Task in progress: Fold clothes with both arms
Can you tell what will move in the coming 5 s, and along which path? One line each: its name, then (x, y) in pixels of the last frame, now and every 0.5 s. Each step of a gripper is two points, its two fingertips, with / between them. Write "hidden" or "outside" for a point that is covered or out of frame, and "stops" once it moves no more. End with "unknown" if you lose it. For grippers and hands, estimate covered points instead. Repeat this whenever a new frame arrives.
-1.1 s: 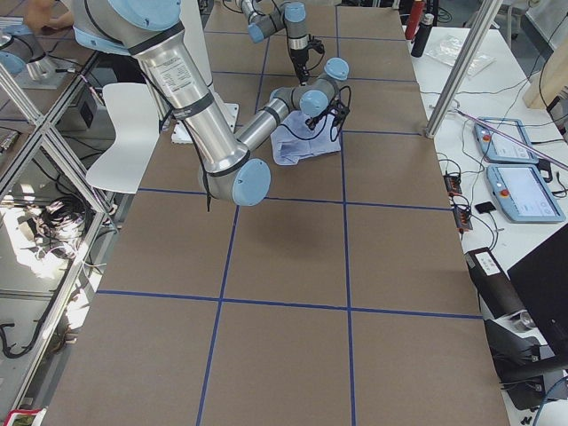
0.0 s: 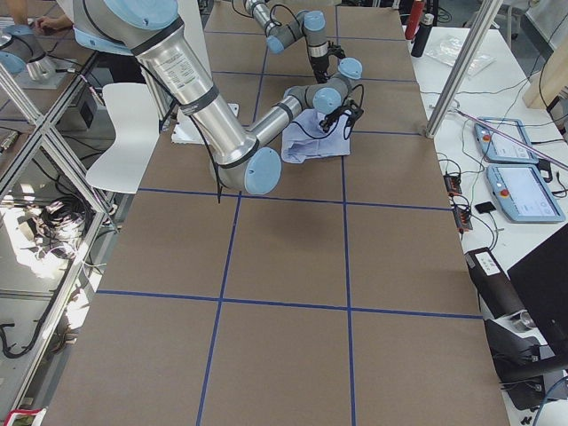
light blue folded shirt: (316, 130) (324, 131) (331, 132) (339, 133) stops
robot's left gripper: (325, 94)/(325, 95) (330, 92)/(330, 92) (339, 95)/(339, 95) (346, 94)/(347, 94) (350, 90)/(352, 92) (351, 79)/(361, 84) (344, 69)/(355, 74) (332, 58)/(340, 62) (328, 33)/(331, 39) (332, 3)/(332, 12) outside
robot's right gripper: (326, 131)/(326, 132) (334, 131)/(334, 131) (342, 129)/(342, 130) (355, 128)/(354, 128) (361, 125)/(359, 127) (370, 118)/(359, 128) (367, 120)/(356, 135) (365, 135)/(356, 151) (370, 164)/(369, 183) (368, 200)/(375, 224) (354, 237)/(364, 264)

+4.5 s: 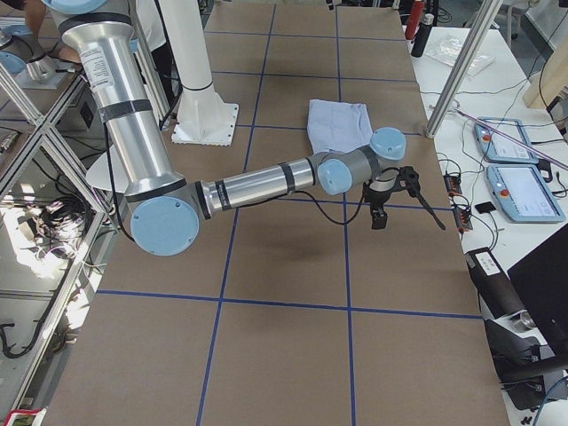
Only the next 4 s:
robot's left gripper: (332, 1)/(332, 10) outside outside outside outside outside outside stops
robot's right gripper: (368, 203)/(375, 227) (354, 238)/(363, 266) (346, 250)/(354, 280) (333, 264)/(339, 295) (326, 273)/(330, 303) (328, 265)/(328, 296) (328, 249)/(325, 279) (319, 255)/(316, 285) (306, 268)/(303, 298)

